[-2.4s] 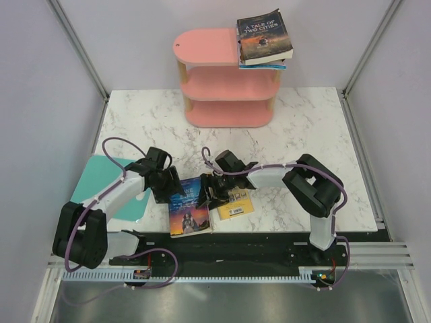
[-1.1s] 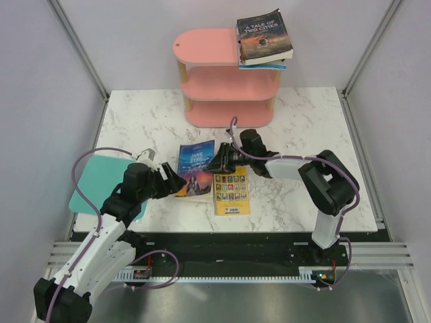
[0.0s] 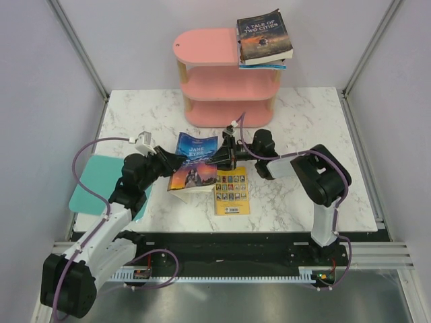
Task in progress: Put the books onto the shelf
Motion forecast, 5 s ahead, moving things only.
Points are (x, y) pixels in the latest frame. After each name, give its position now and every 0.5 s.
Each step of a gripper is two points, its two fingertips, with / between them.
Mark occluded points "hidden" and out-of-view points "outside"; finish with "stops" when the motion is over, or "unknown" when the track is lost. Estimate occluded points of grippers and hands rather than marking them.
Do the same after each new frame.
blue Jane Eyre book: (194, 163) (202, 159) (210, 154) (219, 146) (229, 130) (230, 127) (229, 126) (229, 126) (238, 122) (250, 124) (249, 124)
robot's left gripper: (184, 157)/(186, 157) (189, 152)/(192, 152) (199, 157)/(201, 156) (207, 137)/(208, 136) (218, 120)/(219, 119) (221, 120)/(221, 118) (221, 119)/(221, 118) (221, 120)/(221, 118) (231, 114)/(230, 112) (244, 115)/(243, 112) (244, 116)/(243, 113)
robot's right gripper: (206, 164)/(206, 167) (214, 161)/(217, 162) (237, 150)/(252, 153) (242, 150)/(252, 157) (225, 160)/(235, 164) (227, 159)/(236, 164) (225, 158)/(234, 162) (226, 157)/(233, 160) (241, 151)/(249, 152) (245, 155)/(257, 157) (251, 156)/(262, 159)

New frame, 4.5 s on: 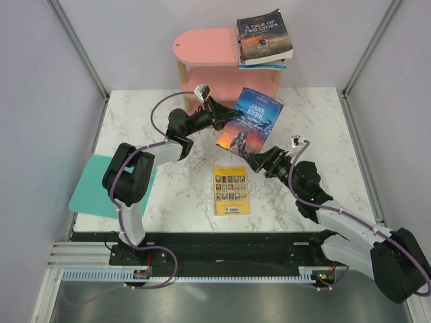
blue Jane Eyre book: (250, 124) (249, 124) (252, 135) (252, 137) (248, 140) (242, 138) (243, 137) (247, 135) (252, 134) (253, 131) (253, 130)
robot's left gripper: (244, 116)/(243, 113) (244, 115)/(243, 112) (247, 125)/(247, 121) (248, 125)/(247, 122) (245, 133)/(244, 128) (240, 141)/(239, 139) (247, 149)/(247, 147) (249, 145)/(249, 143) (250, 135)/(250, 133) stops
robot's right gripper: (244, 155)/(256, 158) (251, 156)/(262, 158) (249, 156)/(258, 159) (248, 157)/(254, 158) (246, 159)/(248, 159) (242, 159)/(244, 158) (245, 151)/(255, 152) (256, 147)/(267, 149) (257, 148)/(266, 151) (255, 151)/(262, 154) (249, 159)/(254, 161)

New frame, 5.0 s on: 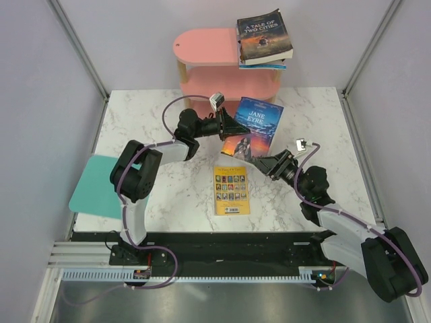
blue Jane Eyre book: (253, 131) (247, 127) (240, 123) (236, 125) (236, 135) (237, 128) (237, 116) (244, 98) (243, 87) (247, 85) (253, 85)
robot's left gripper: (251, 133)/(251, 131) (245, 132)/(246, 130) (237, 119)/(239, 119) (232, 129)/(236, 127) (194, 131)/(205, 125) (180, 139)/(192, 132) (181, 144)/(193, 137) (181, 148)/(193, 141) (181, 151)/(193, 144) stops
robot's right gripper: (250, 159)/(254, 161) (247, 158)/(249, 159) (243, 148)/(247, 147) (239, 155)/(242, 155) (240, 158)/(243, 158) (242, 151)/(244, 150) (239, 138)/(241, 137) (247, 118)/(248, 119) (246, 103)/(247, 105) (250, 102)/(251, 105) (264, 95)/(266, 100)

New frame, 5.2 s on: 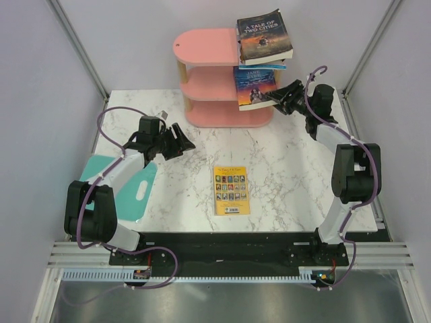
small book with pink front and yellow back: (232, 190) (232, 190) (232, 190) (232, 190) (227, 190) (235, 189) (239, 188) (235, 175) (233, 168) (233, 169) (234, 173)
robot's left gripper: (183, 153)/(194, 146) (185, 154)/(195, 148) (186, 160)/(197, 155) (206, 186)/(217, 182) (212, 187)/(223, 183) (216, 186)/(226, 182) (223, 186)/(223, 186) (220, 177)/(220, 177) (230, 155)/(230, 155) (236, 171)/(236, 171) (220, 175)/(228, 174)
robot's right gripper: (266, 94)/(269, 100) (266, 98)/(271, 107) (266, 117)/(276, 127) (258, 181)/(270, 188) (234, 190)/(245, 195) (227, 175)/(238, 181) (223, 172)/(234, 176) (232, 177)/(246, 180) (236, 181)/(251, 184) (238, 182)/(254, 185) (247, 184)/(264, 188)

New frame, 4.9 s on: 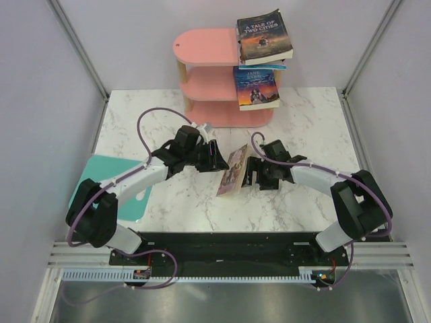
small book with pink front and yellow back: (234, 171) (236, 178) (236, 178) (230, 177) (230, 167) (228, 165) (230, 159) (232, 151) (234, 144) stops
robot's left gripper: (221, 169)/(229, 167) (218, 183)/(229, 180) (221, 181)/(232, 178) (222, 180)/(233, 177) (205, 163)/(216, 161) (211, 161)/(220, 159) (219, 153)/(219, 153) (222, 139)/(222, 139) (225, 128)/(225, 128) (223, 127)/(223, 127) (222, 131)/(222, 131)
robot's right gripper: (242, 185)/(260, 188) (260, 181)/(278, 187) (246, 175)/(257, 183) (242, 177)/(244, 178) (243, 165)/(243, 166) (241, 163)/(241, 163) (240, 164)/(243, 167) (241, 169)/(248, 175) (242, 159)/(247, 166) (244, 160)/(247, 165) (244, 161)/(245, 161)

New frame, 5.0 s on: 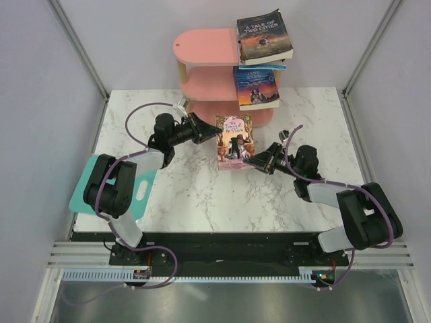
small book with pink front and yellow back: (235, 142) (231, 128) (232, 117) (240, 101) (249, 87) (255, 82) (258, 82) (260, 84) stops
robot's left gripper: (221, 131)/(222, 130) (209, 136)/(213, 132) (205, 156)/(209, 152) (203, 161)/(208, 158) (197, 155)/(209, 153) (195, 159)/(208, 157) stops
robot's right gripper: (244, 160)/(245, 161) (243, 146)/(243, 146) (241, 134)/(242, 135) (249, 115)/(249, 116) (257, 98)/(257, 99) (262, 94)/(264, 97) (267, 88)/(271, 94) (278, 92)/(290, 104) (280, 96)/(293, 107) (282, 95)/(291, 103) (280, 92)/(287, 98)

